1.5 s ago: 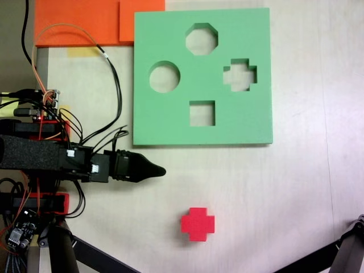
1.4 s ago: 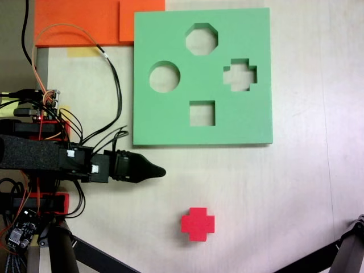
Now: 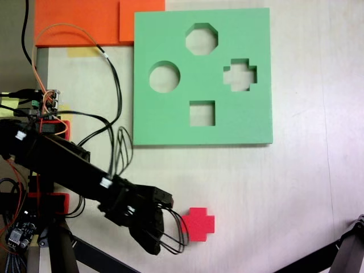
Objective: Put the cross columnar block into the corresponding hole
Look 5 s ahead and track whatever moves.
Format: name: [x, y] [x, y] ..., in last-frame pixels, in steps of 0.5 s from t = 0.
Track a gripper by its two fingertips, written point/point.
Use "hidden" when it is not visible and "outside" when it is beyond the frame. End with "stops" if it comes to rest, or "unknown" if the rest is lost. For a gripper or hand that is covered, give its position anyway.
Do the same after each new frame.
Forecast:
red cross-shaped block: [198, 224] [198, 224] [198, 224] [200, 222] [186, 214] [214, 131] [237, 70] [239, 65] [235, 71] stops
black robot gripper: [156, 253]/[170, 205] [183, 247]/[190, 201] [196, 247]/[201, 202] [197, 241]/[202, 206] [181, 230]/[189, 196] [203, 151]/[210, 110] [226, 90]/[230, 51] [229, 85]/[233, 47] [224, 89]/[226, 51] stops

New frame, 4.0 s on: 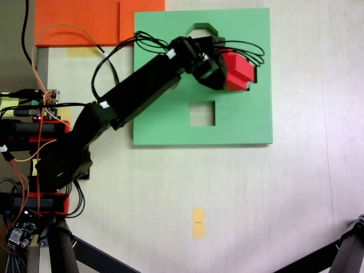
red cross-shaped block: [235, 71] [237, 70] [238, 69] [230, 61] [228, 63] [228, 69] [229, 75] [235, 73] [240, 71] stops
black robot gripper: [224, 89]/[226, 51] [224, 88]/[226, 51] [225, 88]/[226, 50] [217, 80]/[218, 41] [220, 83]/[220, 44] [225, 88]/[224, 50] [230, 94]/[229, 56] [235, 92]/[234, 55] [237, 90]/[234, 52] [224, 93]/[213, 47] [195, 131]/[189, 107]

